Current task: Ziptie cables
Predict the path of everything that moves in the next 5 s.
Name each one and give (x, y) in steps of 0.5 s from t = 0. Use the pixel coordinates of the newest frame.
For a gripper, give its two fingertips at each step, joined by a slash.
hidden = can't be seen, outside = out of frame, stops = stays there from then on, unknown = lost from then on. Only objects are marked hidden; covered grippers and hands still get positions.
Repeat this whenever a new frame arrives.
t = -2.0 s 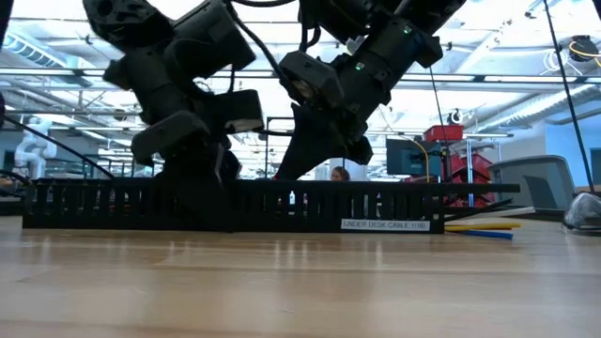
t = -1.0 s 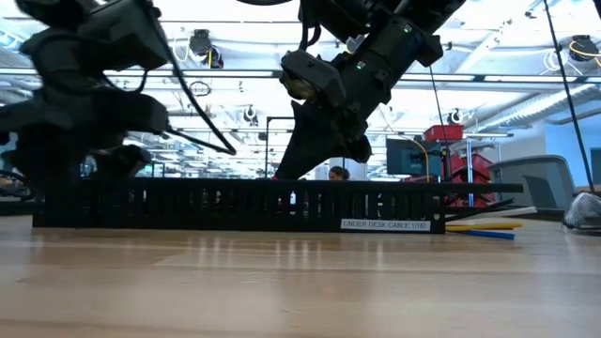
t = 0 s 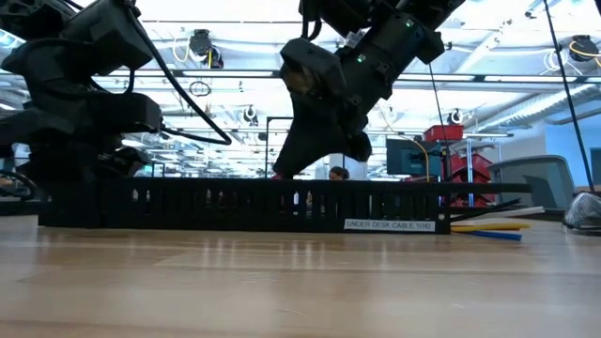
robot's left gripper: (123, 233)/(94, 237) (124, 233)/(96, 237) (131, 230)/(105, 236) (129, 231)/(103, 236) (132, 230)/(105, 235) (133, 229)/(105, 235) (132, 229)/(105, 235) (132, 230)/(105, 235) (131, 230)/(104, 235) (131, 230)/(104, 234) (137, 227)/(108, 234)
robot's right gripper: (278, 172)/(283, 176) (271, 133)/(276, 138) (258, 127)/(264, 133) (265, 145)/(271, 150) (279, 173)/(284, 175) (299, 180)/(304, 182) (303, 143)/(307, 146) (324, 152)/(327, 154) (327, 153)/(330, 155) (324, 153)/(328, 154) (312, 153)/(315, 154)

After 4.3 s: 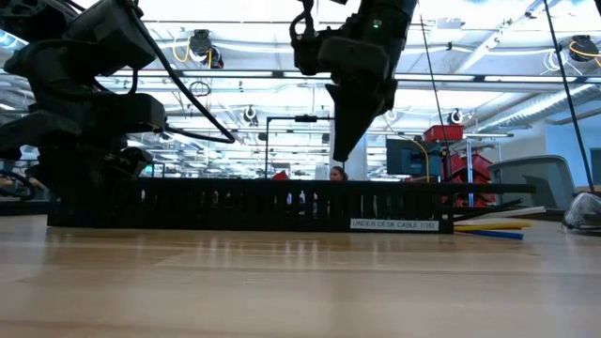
robot's left gripper: (131, 230)/(104, 234) (133, 229)/(108, 234) (140, 225)/(109, 232) (135, 227)/(107, 233) (135, 226)/(107, 233) (138, 225)/(112, 232) stops
robot's right gripper: (339, 158)/(341, 158) (311, 150)/(315, 152) (317, 156)/(321, 157) (335, 169)/(339, 170) (325, 168)/(329, 170) (311, 166)/(316, 169) (313, 180)/(317, 183) (259, 181)/(259, 181) (281, 142)/(281, 142) (340, 175)/(340, 175) (277, 201)/(277, 201)

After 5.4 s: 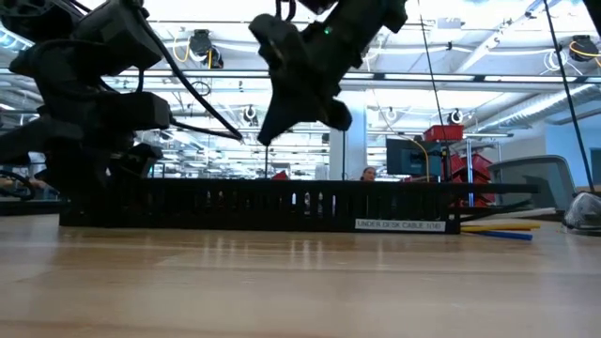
black slotted cable tray: (259, 207) (247, 207) (247, 207) (247, 207) (247, 207) (250, 207) stops
robot's left gripper: (142, 223)/(113, 231) (130, 211)/(95, 203) (167, 179)/(135, 168) (143, 189)/(111, 179) (137, 214)/(104, 211) (145, 212)/(119, 210) (147, 210)/(124, 211) (149, 210)/(125, 211) (149, 210)/(125, 211) (147, 210)/(123, 211) (147, 209)/(120, 207)
robot's right gripper: (262, 137)/(262, 137) (279, 137)/(279, 137) (318, 121)/(318, 121) (333, 119)/(333, 119) (332, 118)/(332, 118) (332, 116)/(332, 116) (329, 112)/(329, 112) (290, 163)/(290, 163) (342, 162)/(342, 162) (286, 203)/(286, 203) (246, 182)/(246, 182)

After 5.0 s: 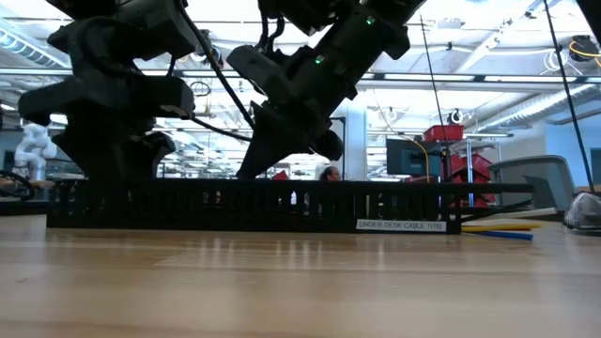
black slotted cable tray: (254, 207) (254, 207) (256, 207) (260, 207) (266, 207) (266, 207) (264, 207) (263, 207) (263, 207) (276, 205) (295, 194)
long black tray cover: (323, 186) (323, 186) (325, 186) (330, 186) (336, 186) (333, 186) (326, 186) (320, 186) (313, 186) (333, 182) (338, 174)
yellow cable: (342, 223) (342, 223) (344, 223) (347, 223) (351, 223) (349, 223) (345, 223) (344, 223) (344, 223) (367, 221) (382, 209)
blue cable: (336, 226) (337, 226) (338, 226) (342, 226) (346, 226) (343, 226) (340, 226) (338, 226) (338, 226) (362, 225) (377, 214)
white cable: (354, 219) (354, 219) (356, 219) (359, 219) (364, 219) (361, 219) (357, 219) (356, 219) (356, 219) (377, 217) (390, 207)
black cable: (340, 217) (340, 217) (342, 217) (345, 217) (350, 217) (347, 217) (343, 217) (342, 217) (342, 217) (363, 215) (376, 205)
dark green cable: (334, 216) (335, 216) (336, 216) (340, 216) (344, 216) (341, 216) (338, 216) (336, 216) (336, 216) (357, 214) (369, 204)
robot's left gripper: (147, 209)/(120, 207) (123, 199)/(83, 190) (138, 214)/(102, 212) (141, 213)/(109, 214) (145, 212)/(115, 215) (143, 212)/(119, 214) (142, 212)/(119, 214) (142, 212)/(118, 215) (141, 212)/(115, 215) (146, 212)/(119, 212) (168, 202)/(151, 196)
robot's right gripper: (246, 182)/(246, 182) (248, 179)/(248, 179) (249, 179)/(249, 179) (251, 173)/(251, 173) (315, 108)/(315, 108) (332, 133)/(332, 133) (317, 179)/(317, 179) (247, 217)/(247, 217) (200, 176)/(200, 176) (311, 100)/(311, 100) (366, 152)/(366, 152)

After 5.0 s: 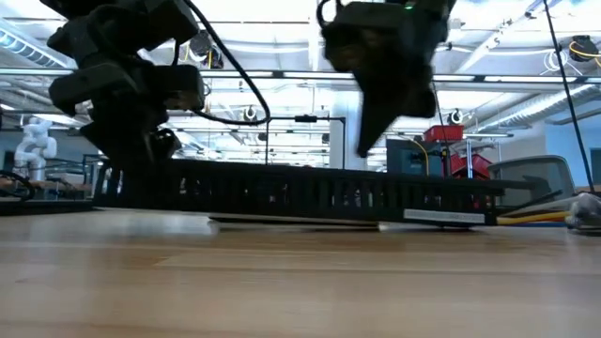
black slotted cable tray: (295, 194) (307, 207) (307, 207) (301, 207) (292, 207) stops
long black tray cover: (338, 174) (357, 186) (356, 186) (350, 186) (342, 186) stops
yellow cable: (382, 209) (401, 223) (401, 223) (393, 223) (381, 223) stops
blue cable: (377, 214) (395, 226) (395, 226) (387, 226) (375, 226) stops
white cable: (390, 207) (409, 219) (409, 219) (402, 219) (391, 219) stops
black cable: (376, 205) (395, 217) (395, 217) (388, 217) (377, 217) stops
dark green cable: (369, 204) (388, 216) (388, 216) (380, 216) (370, 216) stops
robot's left gripper: (168, 202)/(151, 196) (172, 235)/(154, 237) (175, 232)/(158, 234) (174, 233)/(157, 236) (160, 209)/(137, 201) (146, 193)/(112, 174) (137, 221)/(109, 218) (155, 217)/(127, 216) (158, 215)/(136, 217) stops
robot's right gripper: (366, 152)/(366, 152) (328, 160)/(328, 160) (326, 184)/(326, 184) (237, 214)/(237, 214) (238, 172)/(238, 172) (238, 169)/(238, 169) (238, 169)/(238, 169) (238, 168)/(238, 168) (237, 168)/(237, 168) (236, 167)/(236, 167) (282, 149)/(282, 149)

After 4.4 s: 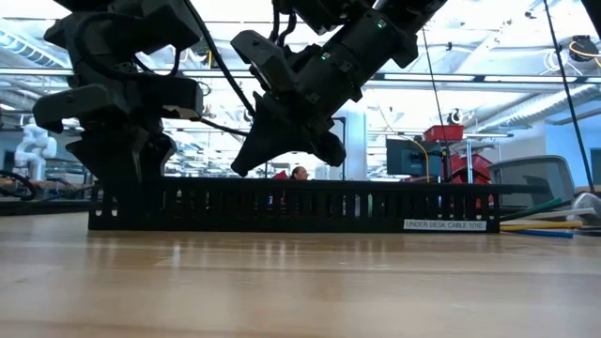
black slotted cable tray: (294, 207) (294, 207) (293, 207) (293, 207) (285, 206) (276, 206) stops
long black tray cover: (343, 186) (339, 186) (335, 186) (332, 186) (321, 185) (311, 185) (316, 185) stops
yellow cable: (381, 223) (381, 223) (380, 223) (379, 223) (366, 222) (353, 221) (359, 221) stops
blue cable: (376, 226) (375, 226) (374, 226) (374, 226) (361, 225) (348, 224) (353, 224) stops
white cable: (392, 219) (391, 219) (390, 219) (390, 219) (376, 218) (362, 217) (368, 217) stops
black cable: (377, 217) (377, 217) (376, 217) (376, 217) (362, 216) (349, 215) (355, 215) stops
dark green cable: (370, 216) (369, 216) (369, 216) (368, 216) (355, 215) (342, 214) (347, 214) stops
robot's left gripper: (157, 215)/(138, 217) (157, 215)/(140, 217) (158, 215)/(140, 217) (158, 214)/(140, 216) (144, 207)/(115, 198) (142, 193)/(108, 175) (140, 217)/(113, 214) (151, 215)/(132, 212) (144, 217)/(125, 216) (138, 219)/(118, 217) (138, 219)/(118, 217)
robot's right gripper: (237, 168)/(237, 168) (252, 129)/(252, 129) (303, 183)/(303, 183) (249, 210)/(249, 210) (226, 180)/(226, 180) (226, 179)/(226, 179) (226, 177)/(226, 177) (225, 177)/(225, 177) (225, 176)/(225, 176) (242, 135)/(242, 135) (340, 163)/(340, 163)

